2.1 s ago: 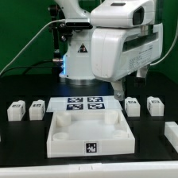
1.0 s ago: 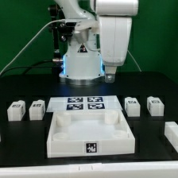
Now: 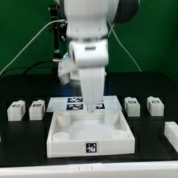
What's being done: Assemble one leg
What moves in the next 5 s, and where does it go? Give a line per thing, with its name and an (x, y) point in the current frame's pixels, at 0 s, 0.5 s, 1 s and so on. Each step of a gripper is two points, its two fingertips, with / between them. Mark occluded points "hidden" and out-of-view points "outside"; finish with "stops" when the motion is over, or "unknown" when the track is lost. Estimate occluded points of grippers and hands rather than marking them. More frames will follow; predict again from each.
white square tabletop: (90, 133) (90, 133) (93, 135) (96, 136) (99, 137) (120, 142) (136, 146) stops
gripper: (91, 110)/(88, 98) (90, 124)/(87, 110) (89, 119)/(88, 114) (89, 117)/(88, 116) (93, 118)/(93, 117) (118, 123)/(117, 121) (130, 127)/(129, 125) (130, 130)/(128, 123) (131, 135)/(126, 119) (131, 135)/(126, 119) (135, 121)/(136, 107)

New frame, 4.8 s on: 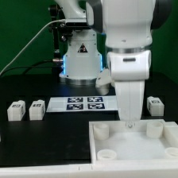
white table leg with tags: (155, 106) (155, 106) (155, 106) (155, 106) (155, 106) (155, 106) (155, 106) (155, 106) (158, 106) (159, 106) (156, 92)
gripper: (130, 130)/(129, 115) (139, 118)/(149, 105) (143, 108)/(167, 101) (148, 106)/(175, 101) (153, 98)/outside (151, 100)/(176, 96) (148, 104)/(172, 101) (149, 107)/(172, 103) (154, 106)/(167, 104) (155, 106)/(166, 104) (155, 102)/(165, 100)

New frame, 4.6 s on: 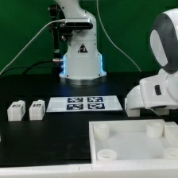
white table leg with tags: (159, 106) (156, 88) (153, 71) (155, 73) (159, 77) (169, 85) (173, 96) (176, 107) (176, 124) (176, 130) (176, 135)
gripper: (155, 106)/(166, 104) (155, 98)/(166, 96) (148, 69)/(161, 67) (148, 68)/(161, 66) (145, 72)/(158, 70) (165, 73)/outside (165, 74)/outside (176, 96)/outside (165, 113)/outside (166, 119)/outside (166, 124)/outside

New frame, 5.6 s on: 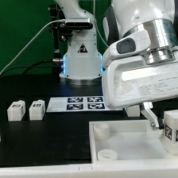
gripper: (165, 127)/outside (156, 129)/outside (156, 129)/outside (160, 116)/outside (161, 130)/outside (159, 137)/outside (168, 133)/outside (163, 133)/outside (163, 129)/(176, 133) (166, 127)/(172, 133) (158, 125)/outside

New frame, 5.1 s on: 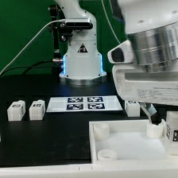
white table leg with tags: (176, 137) (176, 137) (176, 137) (174, 137) (174, 137) (176, 137) stops
gripper: (160, 124)/outside (156, 129)/outside (165, 128)/outside (166, 128)/outside (169, 127)/outside (161, 125)/outside (158, 128)/outside (158, 137)/outside (166, 134)/outside (166, 132)/outside (169, 131)/outside

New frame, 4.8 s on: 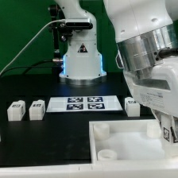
gripper: (169, 131)/outside (162, 131)/outside (157, 135)/outside (163, 137)/outside (168, 135)/outside (166, 132)/outside (169, 131)/outside (173, 130)/(176, 136) (174, 127)/(176, 139) (167, 120)/outside (164, 120)/outside

